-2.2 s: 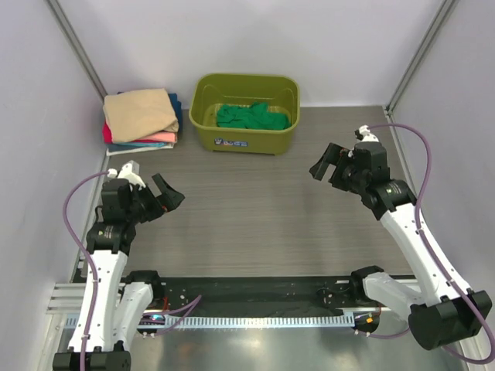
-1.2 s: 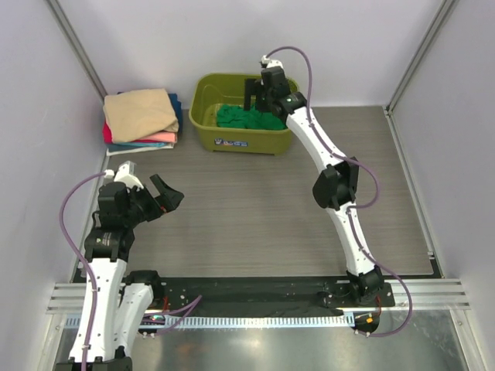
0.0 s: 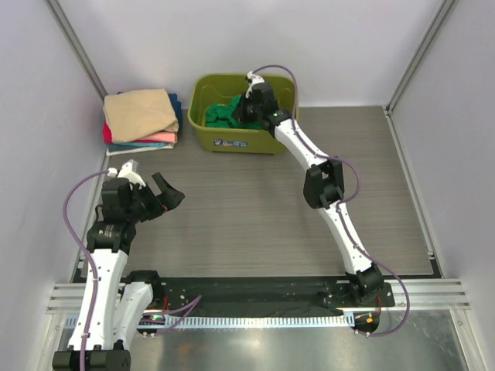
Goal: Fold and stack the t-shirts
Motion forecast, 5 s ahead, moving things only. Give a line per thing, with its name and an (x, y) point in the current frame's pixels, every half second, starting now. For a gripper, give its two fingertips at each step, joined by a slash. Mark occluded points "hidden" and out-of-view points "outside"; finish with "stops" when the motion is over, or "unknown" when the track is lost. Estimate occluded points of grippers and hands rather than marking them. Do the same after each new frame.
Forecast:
green t-shirt: (240, 115) (241, 146) (243, 185) (244, 225) stops
olive plastic basket: (243, 114) (243, 114) (243, 114) (243, 114) (256, 116) (289, 124) (378, 136) (392, 118) (388, 105) (388, 113) (388, 124)
robot's right gripper: (231, 116)/(232, 116) (250, 50)/(251, 50) (272, 164)/(299, 165) (283, 113)/(309, 119) (291, 122)/(293, 122) (339, 139)/(342, 140) (392, 185)/(393, 188) (392, 168)/(391, 172) (383, 144)/(384, 159) (387, 123)/(390, 150) (391, 96)/(400, 125)

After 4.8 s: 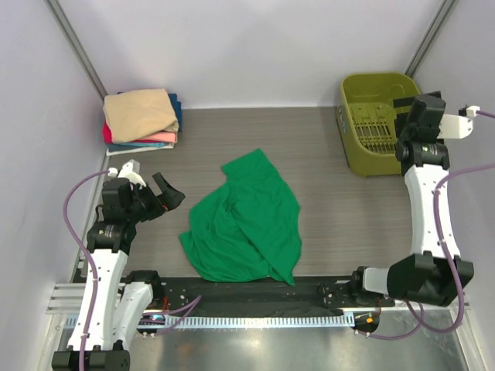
green t-shirt: (244, 226) (244, 226) (244, 226) (244, 226) (244, 226) (258, 217) (258, 225) (257, 222) (255, 183) (257, 187) (263, 181)
robot's left gripper: (161, 205)/(183, 194) (162, 211)/(181, 198) (173, 224)/(189, 209) (173, 221)/(189, 206) (174, 221)/(189, 206) (173, 221)/(188, 207) (182, 232)/(196, 219) (198, 225)/(198, 224) (170, 161)/(171, 161) (138, 159)/(138, 159) (121, 111)/(122, 111)
robot's right gripper: (402, 101)/(406, 132) (316, 125)/(338, 143) (249, 156)/(272, 156) (247, 155)/(268, 153) (254, 157)/(254, 157) (286, 122)/(287, 122) (300, 172)/(300, 172) (301, 168)/(301, 168) (322, 128)/(322, 128) (373, 136)/(373, 136) (411, 72)/(411, 72)

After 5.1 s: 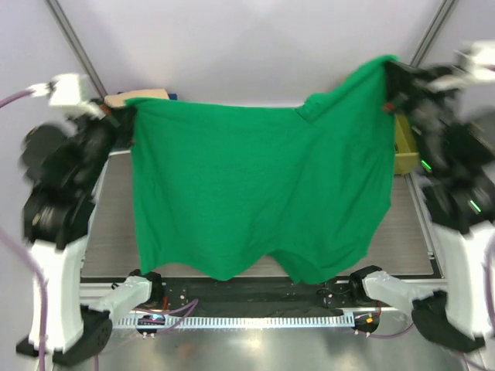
green t-shirt: (265, 179) (253, 205) (256, 204) (256, 203) (257, 197) (258, 191) stops
robot's left gripper: (137, 105)/(137, 105) (173, 147)/(188, 142) (177, 165)/(194, 157) (192, 194)/(206, 186) (197, 168)/(210, 161) (168, 172)/(188, 160) (157, 238)/(174, 220) (160, 253)/(175, 235) (163, 239)/(166, 234) (168, 232)/(168, 231) (167, 226)/(167, 226)
robot's right gripper: (385, 60)/(385, 60) (308, 105)/(332, 107) (298, 136)/(322, 140) (288, 155)/(310, 159) (288, 137)/(309, 142) (294, 132)/(317, 138) (319, 180)/(342, 191) (322, 196)/(345, 208) (321, 206)/(344, 219) (311, 239)/(334, 250) (309, 260)/(327, 268)

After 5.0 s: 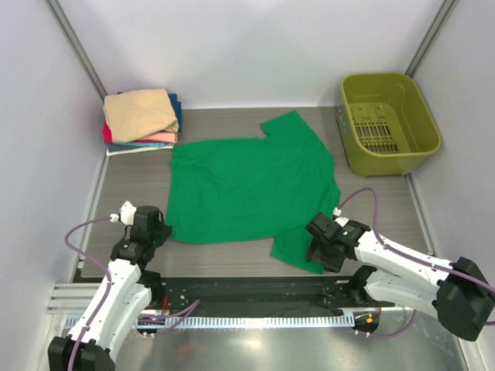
green t-shirt: (258, 191) (257, 188) (255, 178) (256, 170) (257, 167) (257, 167) (257, 167) (257, 167) (256, 165) (258, 179) (257, 202)
robot's left gripper: (167, 227)/(167, 227) (168, 227)/(168, 226) (170, 210)/(170, 210) (167, 193)/(167, 193) (164, 190)/(175, 174) (163, 212)/(174, 195) (166, 214)/(176, 199) (176, 203)/(177, 201) (170, 168)/(170, 168) (167, 218)/(168, 218) (161, 235)/(169, 219)
robot's right gripper: (309, 261)/(324, 269) (313, 249)/(313, 249) (310, 189)/(310, 189) (315, 161)/(315, 161) (305, 140)/(326, 148) (321, 182)/(343, 191) (319, 191)/(339, 199) (327, 195)/(336, 199) (332, 165)/(332, 165) (338, 223)/(338, 223) (331, 220)/(348, 237)

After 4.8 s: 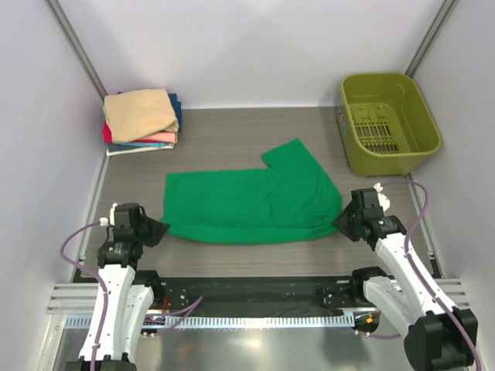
green t-shirt: (257, 199) (257, 206) (257, 206) (257, 206) (257, 206) (255, 208) stops
robot's left gripper: (166, 227)/(167, 225) (149, 219)/(163, 200) (129, 211)/(152, 196) (129, 211)/(151, 196) (129, 209)/(153, 195) (149, 171)/(164, 163) (161, 176)/(173, 170) (166, 177)/(174, 174) (170, 176)/(170, 176) (166, 168)/(166, 168) (163, 175)/(163, 174)
robot's right gripper: (334, 223)/(341, 230) (331, 183)/(351, 199) (299, 124)/(321, 130) (291, 137)/(308, 140) (296, 141)/(297, 141) (293, 161)/(293, 161) (286, 172)/(286, 172) (285, 173)/(285, 173) (285, 173)/(285, 173) (293, 162)/(294, 162) (304, 159)/(304, 159)

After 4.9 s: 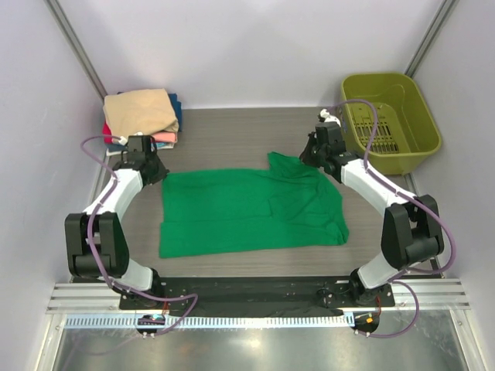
green t-shirt: (254, 208) (254, 212) (254, 216) (256, 222) (256, 222) (252, 219) (250, 206) (247, 198) (243, 197) stops
robot's left gripper: (164, 175)/(164, 175) (159, 181)/(160, 181) (159, 189)/(159, 189) (144, 216)/(158, 199) (158, 208)/(174, 194) (184, 220)/(198, 210) (204, 221)/(216, 212) (218, 248)/(226, 237) (234, 265)/(246, 254) (225, 231)/(242, 224) (188, 231)/(207, 223)
robot's right gripper: (302, 157)/(302, 157) (322, 167)/(322, 167) (332, 179)/(333, 180) (335, 198)/(350, 208) (322, 198)/(338, 210) (297, 204)/(314, 215) (276, 168)/(293, 177) (251, 135)/(266, 141) (233, 130)/(247, 135) (238, 127)/(255, 131) (270, 188)/(291, 191)

